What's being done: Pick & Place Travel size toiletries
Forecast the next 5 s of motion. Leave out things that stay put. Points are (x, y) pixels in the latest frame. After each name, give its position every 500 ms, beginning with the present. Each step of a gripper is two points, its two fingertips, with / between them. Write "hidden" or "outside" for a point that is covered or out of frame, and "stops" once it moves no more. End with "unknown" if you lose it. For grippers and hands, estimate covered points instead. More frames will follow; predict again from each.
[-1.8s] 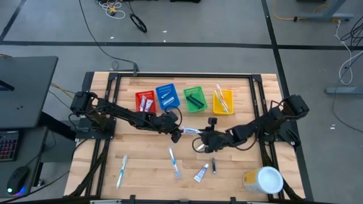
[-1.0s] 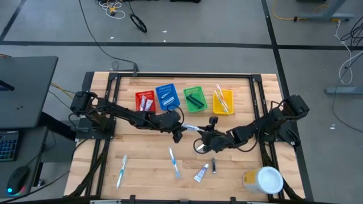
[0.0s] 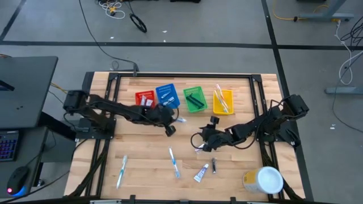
white toothpaste tube: (177, 120) (163, 112) (148, 104) hidden hidden (146, 101) stops
silver nail clipper: (200, 147) (200, 147) (200, 147) (200, 147) (200, 147) (200, 147) (199, 146) (198, 144) (190, 140) (186, 135) (184, 131)
robot's left gripper: (175, 121)/(176, 121) (145, 101)/(145, 101) (141, 102)/(141, 102) (142, 102)/(145, 103) (156, 102)/(160, 105) (169, 120)/(171, 124) (169, 120)/(171, 124) (169, 119)/(171, 123) (175, 124)/(177, 129) (183, 129)/(184, 136) (183, 128)/(184, 135)
robot's right gripper: (198, 133)/(200, 128) (199, 136)/(199, 131) (198, 150)/(198, 145) (200, 164)/(198, 158) (202, 166)/(199, 160) (205, 165)/(203, 159) (208, 144)/(208, 138) (205, 143)/(205, 140) (194, 140)/(194, 138) (191, 135)/(191, 133) (188, 133)/(188, 130)

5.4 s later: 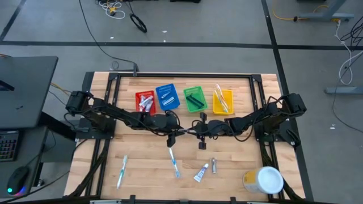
silver nail clipper: (183, 130) (183, 130) hidden hidden hidden hidden hidden hidden (169, 104) stops
robot's left gripper: (184, 129)/(185, 133) (184, 130)/(184, 132) (184, 128)/(184, 130) (174, 100)/(175, 102) (171, 96)/(172, 98) (171, 100)/(173, 101) (171, 98)/(174, 102) (176, 101)/(179, 106) (178, 123)/(178, 130) (173, 141)/(173, 148) (171, 139)/(171, 146)
robot's right gripper: (188, 132)/(188, 130) (187, 132)/(187, 130) (190, 134)/(190, 129) (195, 136)/(195, 131) (195, 136)/(195, 131) (194, 136)/(194, 131) (194, 138)/(194, 133) (193, 149)/(192, 142) (204, 165)/(202, 158) (214, 172)/(211, 165) (220, 170)/(217, 163)

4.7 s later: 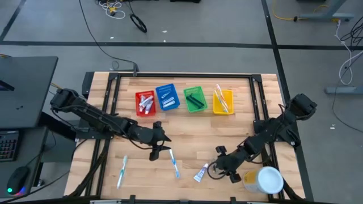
teal and white toothbrush: (121, 172) (121, 172) (121, 172) (121, 172) (121, 172) (121, 171) (123, 165) (144, 152) (165, 138) (176, 126) (177, 122)
robot's left gripper: (171, 141)/(171, 148) (171, 139)/(171, 146) (150, 143)/(153, 148) (124, 154)/(130, 157) (119, 164)/(126, 166) (119, 161)/(125, 163) (124, 159)/(125, 159) (139, 150)/(140, 150) (170, 133)/(170, 134) (180, 121)/(180, 122) (180, 119)/(180, 120)
robot's right gripper: (219, 174)/(216, 168) (216, 167)/(213, 160) (205, 164)/(203, 157) (204, 161)/(202, 154) (204, 162)/(202, 155) (204, 162)/(202, 155) (202, 158)/(200, 151) (198, 154)/(197, 147) (183, 144)/(183, 138) (176, 134)/(176, 128) (175, 125)/(175, 122)

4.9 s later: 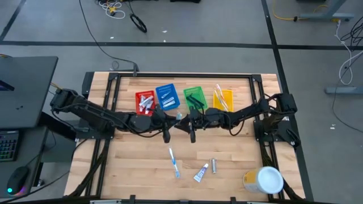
teal and white toothbrush: (177, 122) (177, 120) (188, 111) (206, 102) (216, 101) (222, 100) stops
robot's right gripper: (175, 126)/(175, 123) (175, 123)/(175, 122) (176, 120)/(176, 119) (209, 98)/(210, 97) (220, 99)/(221, 98) (223, 101)/(224, 101) (223, 104)/(224, 103) (223, 104)/(224, 104) (222, 105)/(223, 104) (227, 105)/(229, 104) (222, 103)/(228, 100)

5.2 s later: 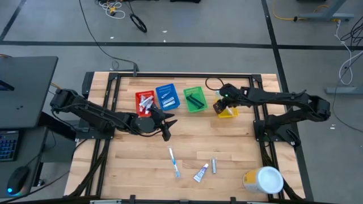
robot's right gripper: (217, 104)/(223, 100) (208, 128)/(211, 122) (211, 154)/(209, 146) (209, 166)/(205, 159) (206, 173)/(202, 166) (206, 168)/(202, 162) (202, 165)/(200, 160) (203, 167)/(200, 162) (202, 170)/(198, 165) stops

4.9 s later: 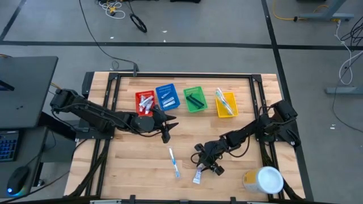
white toothpaste tube: (198, 174) (195, 172) (194, 172) (189, 157) (183, 134) (181, 130) (180, 127) (172, 119) (149, 98) (145, 100) (145, 100)
robot's left gripper: (176, 118)/(178, 123) (176, 118)/(178, 123) (177, 122)/(179, 127) (177, 132)/(178, 137) (174, 128)/(176, 132) (174, 126)/(176, 130) (175, 127)/(175, 127) (172, 120)/(172, 120) (145, 99)/(145, 99) (142, 102)/(142, 102) (144, 104)/(145, 105)
robot's right gripper: (201, 172)/(197, 167) (202, 171)/(198, 167) (200, 171)/(197, 167) (193, 161)/(191, 158) (187, 132)/(187, 128) (184, 129)/(185, 125) (184, 129)/(185, 125) (186, 126)/(187, 120) (189, 126)/(190, 120) (188, 129)/(189, 123) (187, 131)/(188, 123)

